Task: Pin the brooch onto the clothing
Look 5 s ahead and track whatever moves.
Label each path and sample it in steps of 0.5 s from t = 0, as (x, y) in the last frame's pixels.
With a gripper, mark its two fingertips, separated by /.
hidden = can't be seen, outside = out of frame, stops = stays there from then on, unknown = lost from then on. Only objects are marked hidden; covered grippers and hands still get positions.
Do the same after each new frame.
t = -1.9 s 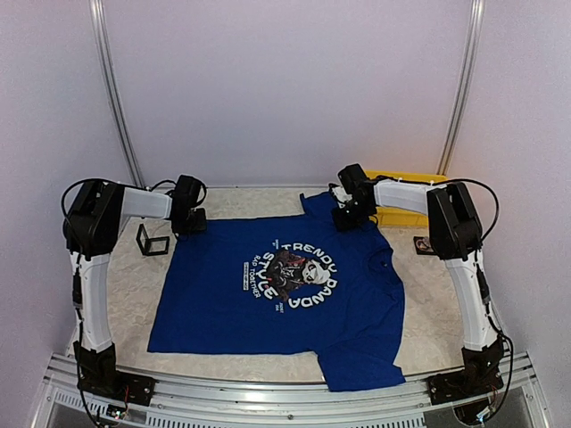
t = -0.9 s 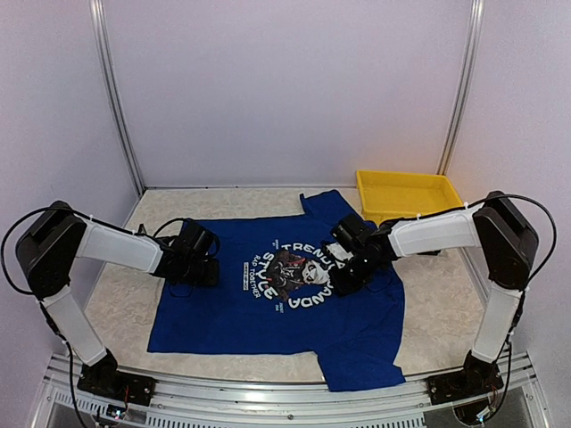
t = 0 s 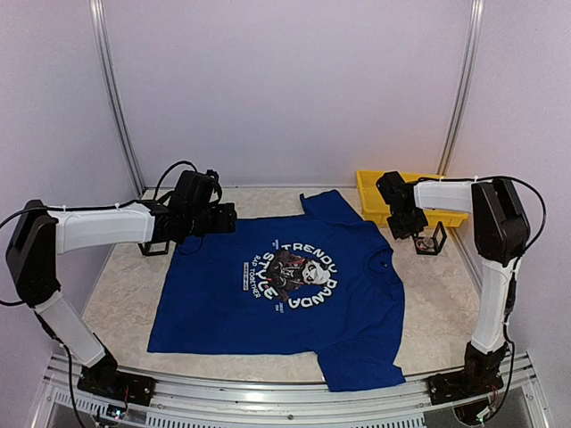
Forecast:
black hinged display box: (430, 241) (430, 241) (430, 241) (434, 243) (438, 244) (441, 246) stops
robot's right gripper: (409, 232)/(416, 229) (421, 233)/(428, 229) (421, 238)/(426, 235) (423, 240)/(428, 237) (429, 243)/(433, 241) (433, 245)/(436, 242) (433, 246)/(437, 242) (434, 245)/(438, 243) (437, 242)/(440, 239) (440, 242)/(440, 242) (440, 238)/(440, 237)

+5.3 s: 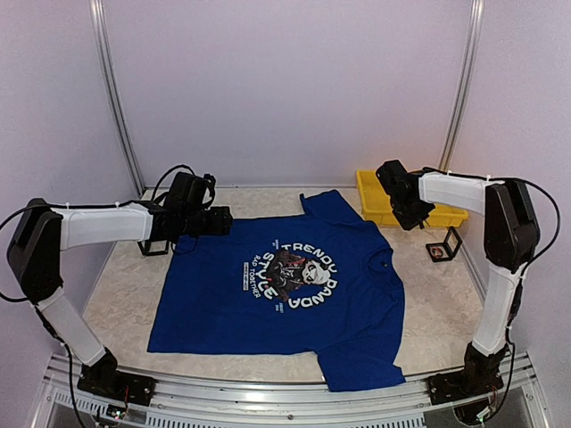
round brooch with white back: (421, 224) (288, 164) (262, 183) (253, 188) (255, 186) (255, 186) (256, 188) (260, 209) (264, 233) (266, 242) (269, 235)
robot's left gripper: (207, 220)/(232, 220) (228, 189)/(250, 202) (237, 202)/(242, 227) (244, 198)/(245, 212) (249, 191)/(250, 207) (251, 192)/(251, 197) (253, 195)/(253, 196) (251, 206)/(251, 207) (258, 243)/(259, 243) (260, 247)/(261, 248) (256, 231)/(263, 249)
robot's right gripper: (420, 215)/(420, 215) (296, 153)/(296, 153) (259, 199)/(259, 199) (265, 179)/(265, 179) (266, 179)/(266, 179) (266, 178)/(266, 178) (267, 181)/(267, 180) (308, 211)/(311, 179) (282, 236)/(281, 217) (272, 239)/(271, 239) (273, 237)/(273, 237)

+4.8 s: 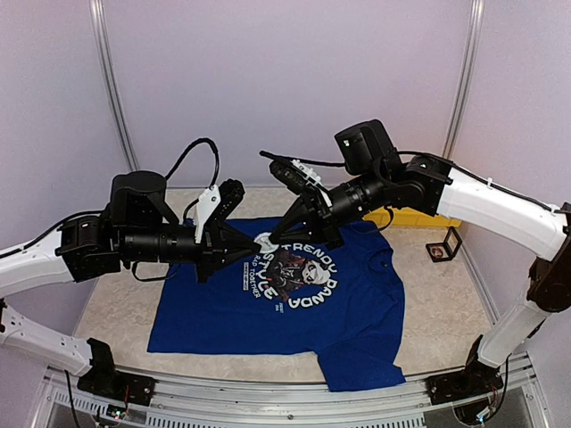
round brooch with white back: (266, 243) (274, 223) (275, 213) (276, 214) (277, 216) (278, 218) (277, 220) (278, 227) (278, 229) (278, 227) (315, 255)
robot's left gripper: (260, 247)/(260, 247) (250, 218)/(260, 245) (266, 211)/(268, 218) (271, 213)/(271, 215) (272, 217)/(272, 217) (273, 221)/(273, 221) (273, 224)/(274, 225) (273, 229)/(273, 230) (273, 231)/(274, 232) (273, 227)/(273, 228) (199, 235)/(210, 232)
robot's right gripper: (271, 239)/(271, 239) (285, 223)/(285, 222) (285, 210)/(285, 209) (285, 210)/(285, 210) (286, 226)/(284, 208) (280, 225)/(278, 210) (277, 225)/(276, 221) (298, 254)/(290, 228) (293, 227)/(291, 213) (283, 225)/(283, 224) (342, 262)/(342, 262)

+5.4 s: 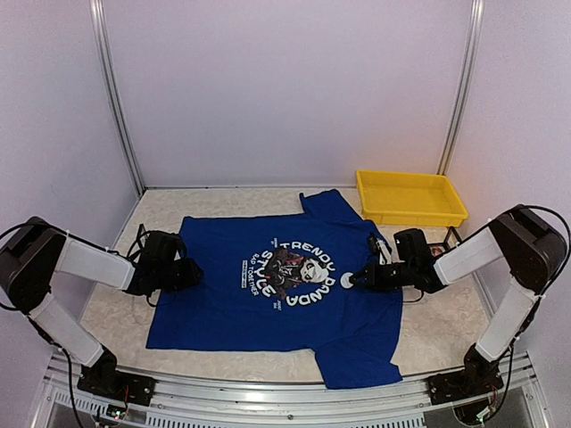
round brooch with white back: (347, 280) (345, 257) (349, 264) (347, 266) (341, 274) (339, 293) (335, 291) (333, 295) (332, 300) stops
robot's left gripper: (190, 276)/(201, 272) (253, 261)/(270, 269) (320, 288)/(330, 310) (325, 306)/(326, 307) (324, 304)/(324, 304) (326, 305)/(326, 306) (324, 303)/(325, 304) (324, 303)/(324, 303) (325, 302)/(325, 303) (324, 302)/(324, 302) (321, 303)/(323, 307)
robot's right gripper: (351, 279)/(351, 279) (348, 257)/(349, 257) (352, 263)/(352, 263) (350, 264)/(350, 264) (344, 275)/(345, 275) (342, 296)/(342, 295) (337, 288)/(338, 287) (337, 298)/(337, 297) (336, 303)/(336, 303) stops

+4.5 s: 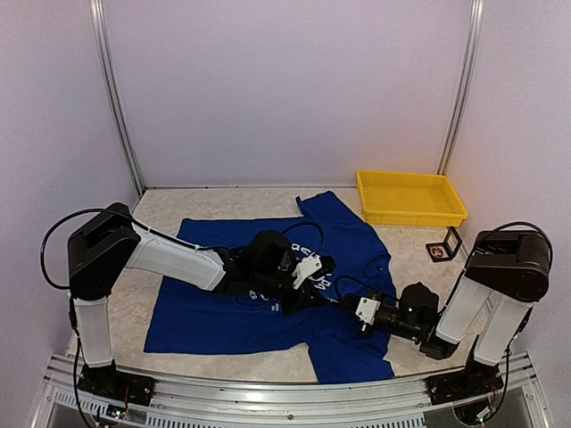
robot's left gripper: (324, 302)/(324, 302) (321, 303)/(323, 307) (313, 299)/(315, 310) (320, 297)/(321, 309) (320, 307)/(320, 307) stops
robot's right gripper: (334, 303)/(334, 303) (333, 307)/(333, 307) (333, 310)/(333, 309) (331, 309)/(331, 309) (329, 309)/(329, 308) (333, 312)/(337, 298) (332, 318)/(334, 308) (333, 311)/(333, 311) (330, 318)/(334, 301) (320, 314)/(322, 299) (321, 309)/(321, 303)

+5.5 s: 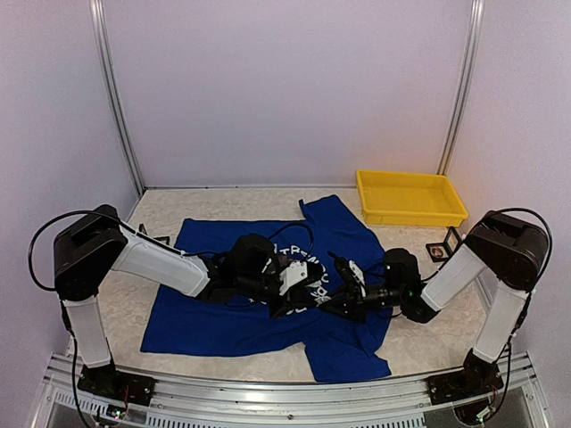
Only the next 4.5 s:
robot's left gripper: (316, 304)/(316, 305) (316, 303)/(316, 303) (317, 304)/(317, 304) (316, 308)/(318, 320) (311, 306)/(313, 329) (236, 256)/(248, 261) (232, 244)/(247, 248) (232, 214)/(259, 224) (234, 218)/(262, 230) (234, 218)/(262, 231)
robot's right gripper: (320, 306)/(321, 301) (320, 304)/(320, 301) (325, 305)/(326, 296) (336, 285)/(341, 276) (352, 260)/(357, 257) (353, 248)/(356, 247) (358, 232)/(363, 230) (429, 239)/(447, 238) (425, 248)/(443, 248) (430, 250)/(442, 250)

